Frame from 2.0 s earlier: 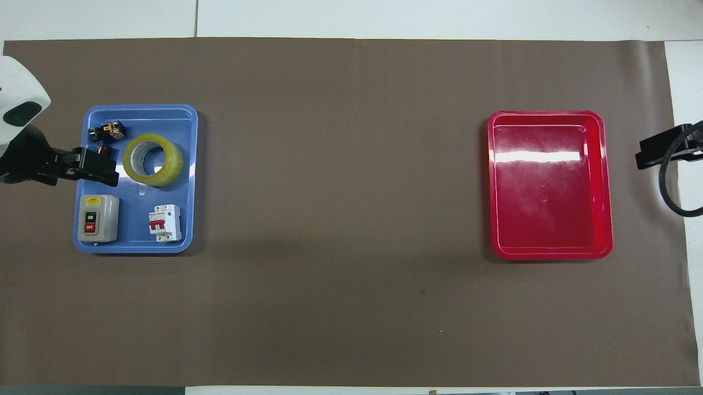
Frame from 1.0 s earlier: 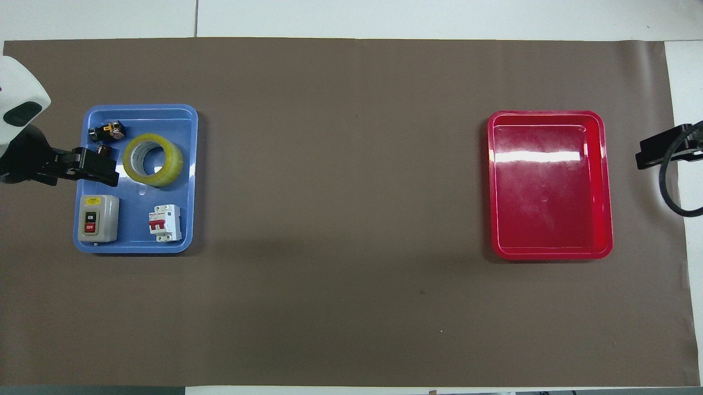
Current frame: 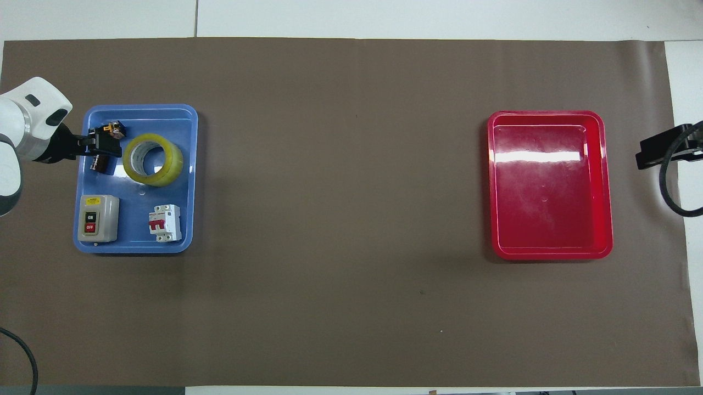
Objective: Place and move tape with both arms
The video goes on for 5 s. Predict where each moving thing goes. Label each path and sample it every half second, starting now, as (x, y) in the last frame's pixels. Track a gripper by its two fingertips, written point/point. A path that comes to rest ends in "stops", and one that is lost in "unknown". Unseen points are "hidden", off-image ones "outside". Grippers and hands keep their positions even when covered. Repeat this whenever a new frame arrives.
yellow tape roll: (153, 160) (153, 160) (152, 160) (152, 158) (212, 142) (313, 157) (356, 172) stops
robot's left gripper: (114, 150)/(70, 153) (126, 147)/(86, 152) (142, 152)/(109, 156) (133, 157)/(124, 158) (170, 139)/(160, 142) (311, 160)/(302, 164) (345, 179)/(337, 182) (316, 149)/(282, 166) (131, 143)/(75, 154) (83, 187)/(22, 190) (100, 193)/(42, 195)
robot's right gripper: outside/(645, 160) outside/(646, 160) outside/(646, 160) outside/(646, 160) outside/(646, 160) outside/(646, 160) outside/(646, 160) outside/(647, 160) (699, 154)/(629, 161) (495, 144)/(442, 158) (400, 156)/(359, 167)

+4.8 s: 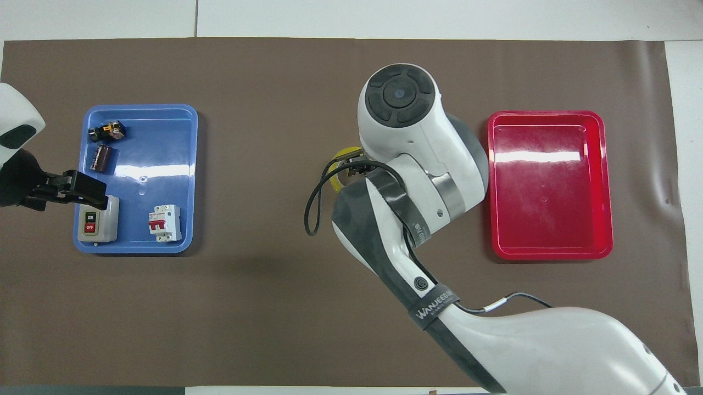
yellow tape roll: (354, 172) (354, 172) (354, 173) (368, 179) (441, 164) (526, 173) (551, 185) (549, 188) stops
robot's left gripper: (98, 202)/(39, 203) (105, 190)/(49, 193) (102, 186)/(46, 189) (99, 185)/(42, 188) stops
robot's right gripper: (411, 155)/(367, 167) (398, 163)/(361, 174) (398, 171)/(364, 181) (386, 175)/(378, 177) (447, 156)/(437, 159) (562, 159)/(553, 164) (573, 173)/(566, 178) (565, 175)/(558, 179) (583, 161)/(554, 174) (653, 144)/(600, 152) outside/(669, 169)

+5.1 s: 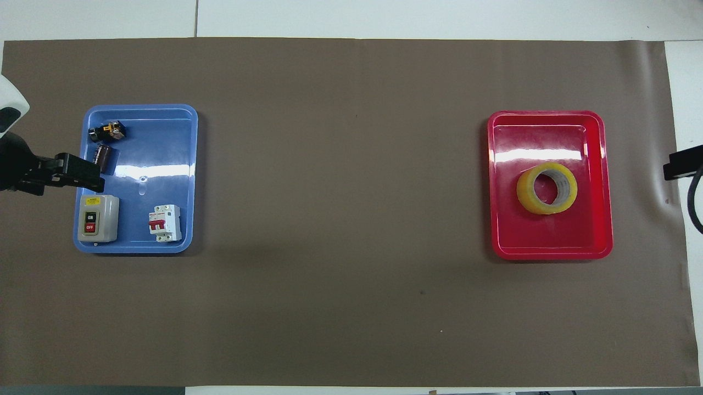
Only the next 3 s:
robot's right gripper: outside/(673, 171) outside/(656, 179) stops

